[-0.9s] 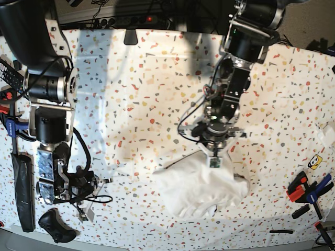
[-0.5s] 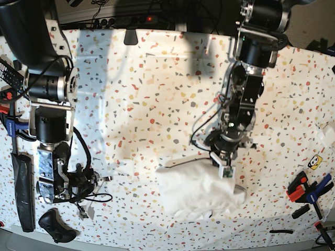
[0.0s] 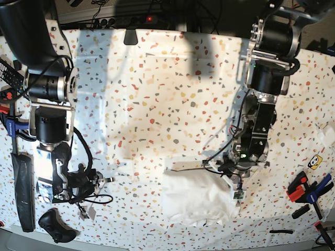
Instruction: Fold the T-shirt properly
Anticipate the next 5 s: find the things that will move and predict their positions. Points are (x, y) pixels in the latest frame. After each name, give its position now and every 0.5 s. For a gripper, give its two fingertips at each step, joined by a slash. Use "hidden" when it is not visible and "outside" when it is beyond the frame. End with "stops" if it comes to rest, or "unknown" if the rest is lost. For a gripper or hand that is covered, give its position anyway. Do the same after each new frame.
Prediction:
robot's left gripper: (225, 176)/(225, 176) (235, 184)/(235, 184) (249, 143)/(249, 143) (253, 131)/(252, 131) (268, 111)/(268, 111) (266, 80)/(266, 80) (283, 45)/(283, 45) (275, 24)/(275, 24) (268, 2)/(268, 2) outside outside
robot's right gripper: (104, 186)/(104, 186) (110, 183)/(109, 183) (113, 172)/(112, 172) (85, 184)/(85, 184) (51, 138)/(51, 138) (62, 108)/(61, 108) (69, 65)/(69, 65) (80, 27)/(80, 27) outside outside outside

